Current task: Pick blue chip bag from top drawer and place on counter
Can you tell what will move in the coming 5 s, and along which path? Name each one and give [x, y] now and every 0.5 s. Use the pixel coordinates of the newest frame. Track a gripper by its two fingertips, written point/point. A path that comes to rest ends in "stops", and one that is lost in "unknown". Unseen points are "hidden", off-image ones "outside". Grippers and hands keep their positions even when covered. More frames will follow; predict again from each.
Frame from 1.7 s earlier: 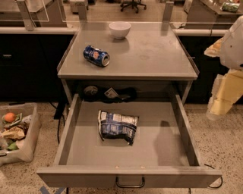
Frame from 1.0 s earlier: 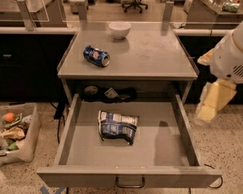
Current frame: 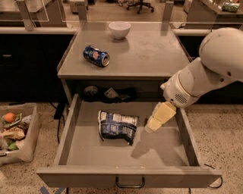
blue chip bag: [118, 127] [118, 127] [118, 127] [118, 127] [118, 127] [118, 127] [118, 127] [118, 127] [118, 127] [117, 128] [114, 131]
robot gripper: [148, 130]/[149, 122] [121, 138]/[123, 126] [110, 143]/[113, 129] [108, 148]/[112, 130] [108, 150]/[112, 130] [107, 149]/[111, 128] [103, 146]/[108, 125] [101, 146]/[107, 124] [106, 152]/[112, 127] [107, 149]/[111, 129] [110, 144]/[112, 132]

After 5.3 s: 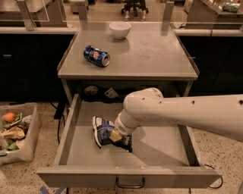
blue chip bag: [112, 134] [112, 133] [105, 133] [98, 113] [95, 90] [103, 72] [106, 56] [114, 34] [136, 11] [144, 13] [144, 23]
robot gripper: [112, 140]/[113, 133] [112, 138]/[113, 133] [108, 134]/[108, 129] [101, 115]/[102, 110] [99, 92]/[100, 88] [108, 75]/[109, 71] [109, 61]/[111, 56] [117, 37]/[118, 33] [135, 11]/[136, 7] [143, 13]/[144, 9] [144, 23]/[144, 19]

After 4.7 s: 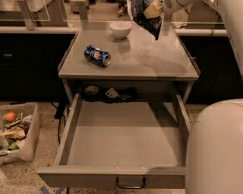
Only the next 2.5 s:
blue chip bag: [145, 14] [143, 27] [141, 40] [139, 50] [139, 52] [139, 53]
robot gripper: [145, 14]/[145, 10] [144, 27]/[144, 23] [142, 40]/[142, 36] [141, 49]/[141, 45] [141, 53]/[141, 49] [140, 54]/[140, 50]

